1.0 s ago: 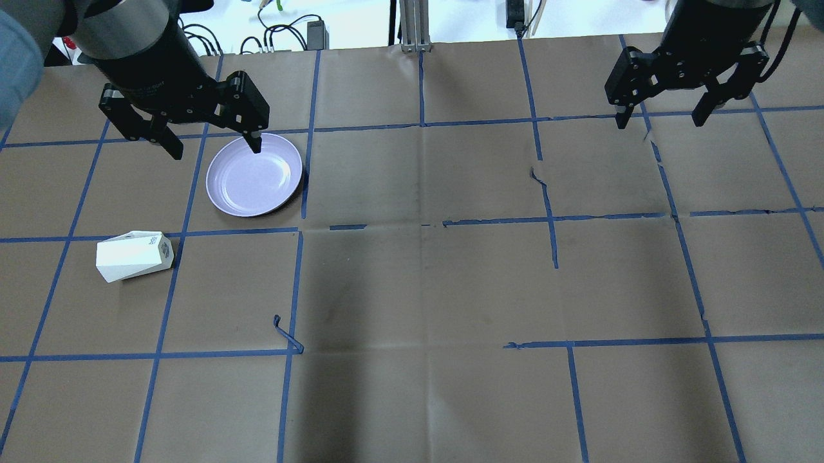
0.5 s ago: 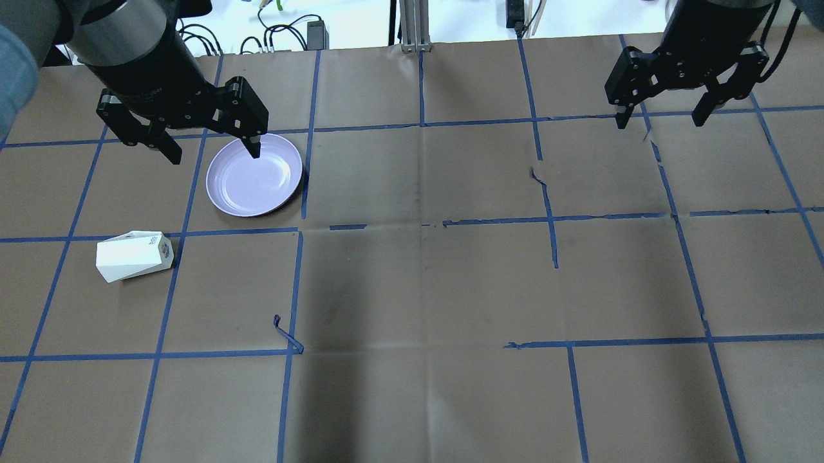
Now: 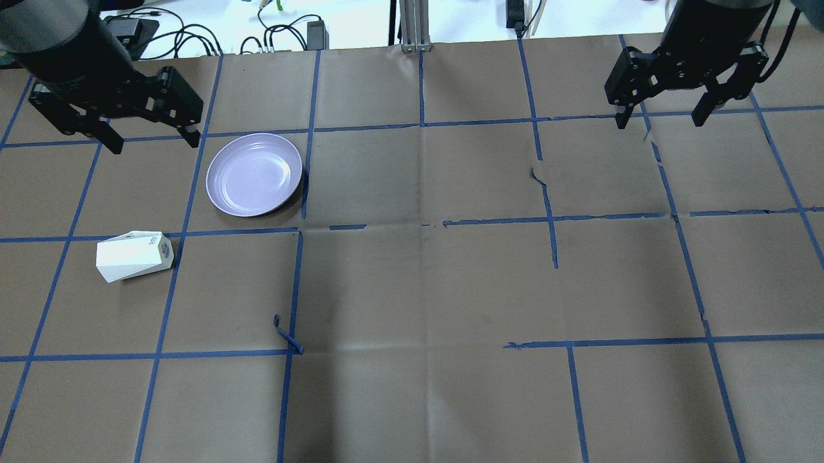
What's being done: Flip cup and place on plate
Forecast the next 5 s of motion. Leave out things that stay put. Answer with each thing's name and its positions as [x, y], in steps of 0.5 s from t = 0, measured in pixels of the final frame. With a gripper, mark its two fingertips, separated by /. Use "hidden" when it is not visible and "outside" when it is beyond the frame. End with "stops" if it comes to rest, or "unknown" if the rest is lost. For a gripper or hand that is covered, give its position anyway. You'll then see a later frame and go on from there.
white faceted cup: [134, 256] [134, 256] [134, 256] [134, 256] [134, 256] [134, 256] [134, 256] [134, 256] [127, 251] [95, 229] [53, 201]
robot's left gripper: [129, 148]/[200, 143] outside/[41, 155] outside outside [30, 221]/[37, 208] [94, 243]/[81, 229] [110, 255]/[88, 238] [116, 248]/[97, 233] [111, 241]/[109, 239] [66, 213]/[64, 212] [18, 183]/[17, 181]

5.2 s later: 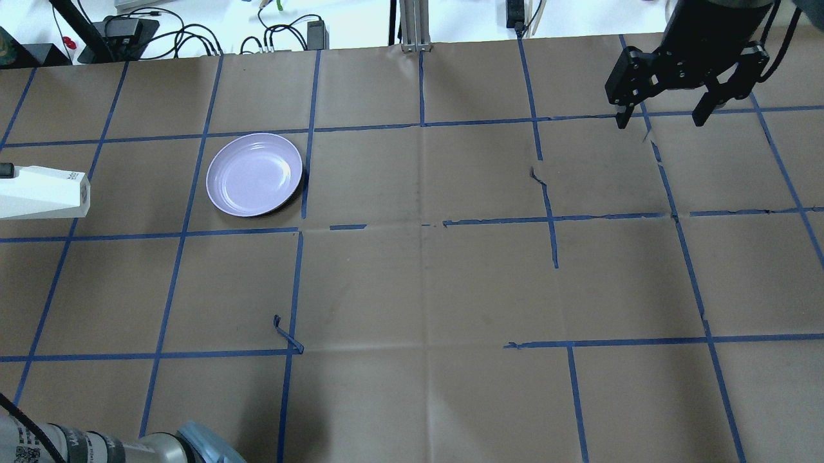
white faceted cup: [39, 192] [81, 161] [143, 132] [202, 133] [232, 162] [238, 179] stops
robot's left gripper: [16, 173]/[16, 171] [74, 138]/[75, 137] [159, 110]/[161, 110] [223, 117]/[226, 117] [252, 152]/[254, 152] [255, 170]/[257, 170] [247, 165]/[259, 166] [219, 145]/[260, 150] [220, 153]/[273, 155] [199, 163]/[265, 165] [198, 163]/[264, 165]

